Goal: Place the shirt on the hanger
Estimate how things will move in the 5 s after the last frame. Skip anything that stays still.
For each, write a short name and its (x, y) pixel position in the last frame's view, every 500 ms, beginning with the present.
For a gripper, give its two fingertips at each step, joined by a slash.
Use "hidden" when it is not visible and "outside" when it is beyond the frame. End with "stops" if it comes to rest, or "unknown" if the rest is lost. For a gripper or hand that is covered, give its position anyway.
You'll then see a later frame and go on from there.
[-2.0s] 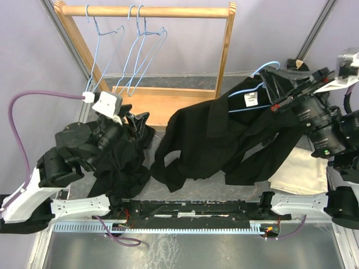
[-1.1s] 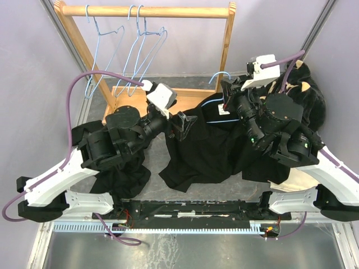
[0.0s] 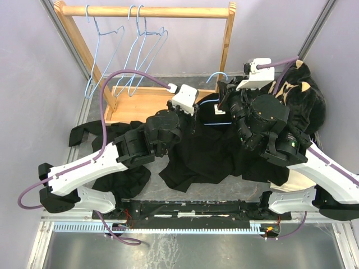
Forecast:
black shirt: (218, 146) (218, 146) (217, 147) (217, 147) (217, 147) (216, 147) (216, 147) (218, 147) (220, 148) (229, 152) (227, 154)
light blue wire hanger: (219, 109) (219, 110) (218, 111) (218, 112) (218, 112) (217, 113) (216, 114) (222, 113) (222, 114) (229, 120) (227, 127)
robot's left gripper: (193, 105)/(198, 108) (195, 109)/(200, 112) (193, 105)/(201, 109) (190, 104)/(200, 109) (194, 108)/(195, 108) (202, 108)/(202, 108) (207, 106)/(207, 106) (201, 105)/(201, 105) (195, 102)/(213, 117) (184, 119)/(196, 142) (189, 131)/(198, 153)
robot's right gripper: (222, 79)/(222, 79) (222, 81)/(222, 81) (220, 84)/(220, 84) (220, 84)/(220, 84) (219, 85)/(219, 85) (219, 86)/(219, 86) (217, 88)/(217, 88) (227, 86)/(227, 86) (226, 87)/(226, 87) (235, 94)/(235, 94) (231, 100)/(231, 100)

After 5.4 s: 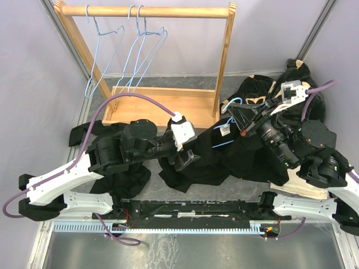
black shirt: (225, 156) (223, 157) (222, 157) (216, 161) (205, 167) (203, 170) (203, 169) (205, 158) (207, 135) (204, 113) (202, 106)
light blue wire hanger: (226, 132) (222, 135) (220, 136) (210, 144) (194, 158) (191, 167) (193, 160) (199, 126) (198, 86) (201, 52) (200, 43)
robot's left gripper: (192, 135)/(200, 156) (196, 134)/(204, 156) (204, 142)/(204, 144) (195, 149)/(195, 149) (174, 162)/(174, 162) (174, 172)/(174, 172) (172, 160)/(173, 171) (150, 141)/(162, 159) (157, 142)/(170, 159) (157, 144)/(170, 160) (157, 146)/(170, 161)
robot's right gripper: (229, 104)/(229, 104) (224, 107)/(224, 107) (221, 109)/(221, 109) (210, 130)/(221, 117) (230, 168)/(235, 145) (230, 173)/(231, 162) (232, 170)/(232, 170) (234, 147)/(234, 147) (222, 110)/(222, 110) (219, 81)/(219, 81) (219, 71)/(219, 71)

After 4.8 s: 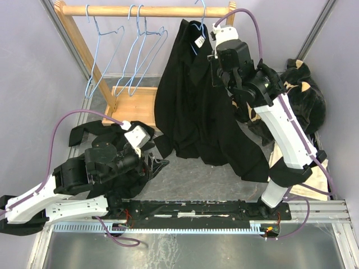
black shirt: (202, 105) (203, 106) (204, 108) (204, 109) (203, 109) (202, 106) (199, 101) (196, 95) (195, 92) (197, 85) (197, 78)
light blue wire hanger: (200, 41) (200, 44) (201, 49) (201, 49) (201, 49) (201, 49) (200, 48) (197, 49) (200, 49) (202, 49) (201, 46)
robot's left gripper: (157, 145)/(170, 161) (157, 146)/(170, 161) (153, 144)/(170, 156) (160, 146)/(179, 152) (173, 140)/(190, 143) (176, 140)/(193, 143) (179, 144)/(189, 145) (190, 148)/(190, 148) (191, 139)/(191, 139) (183, 118)/(183, 118) (183, 102)/(183, 102)
robot's right gripper: (218, 71)/(218, 71) (216, 78)/(216, 78) (230, 99)/(249, 91) (235, 142)/(252, 137) (228, 146)/(244, 146) (224, 149)/(238, 151) (216, 149)/(224, 149) (199, 141)/(204, 142) (187, 123)/(189, 123) (178, 96)/(180, 96) (178, 79)/(180, 79)

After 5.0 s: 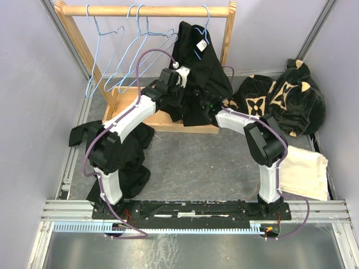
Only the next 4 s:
light blue wire hanger: (146, 55) (144, 53) (147, 54) (148, 53) (148, 52) (154, 52) (143, 50) (151, 53) (149, 52)
robot's left gripper: (183, 102)/(183, 102) (184, 105)/(184, 105) (184, 119)/(186, 119) (186, 113)/(187, 113) (174, 105)/(185, 107) (175, 127)/(187, 130) (171, 146)/(184, 148) (149, 144)/(165, 147) (134, 140)/(151, 145)
robot's right gripper: (178, 79)/(180, 79) (180, 84)/(182, 84) (186, 109)/(194, 109) (196, 121)/(206, 121) (212, 133)/(225, 134) (228, 144)/(247, 147) (237, 145)/(258, 147) (252, 135)/(275, 133) (264, 145)/(288, 143)

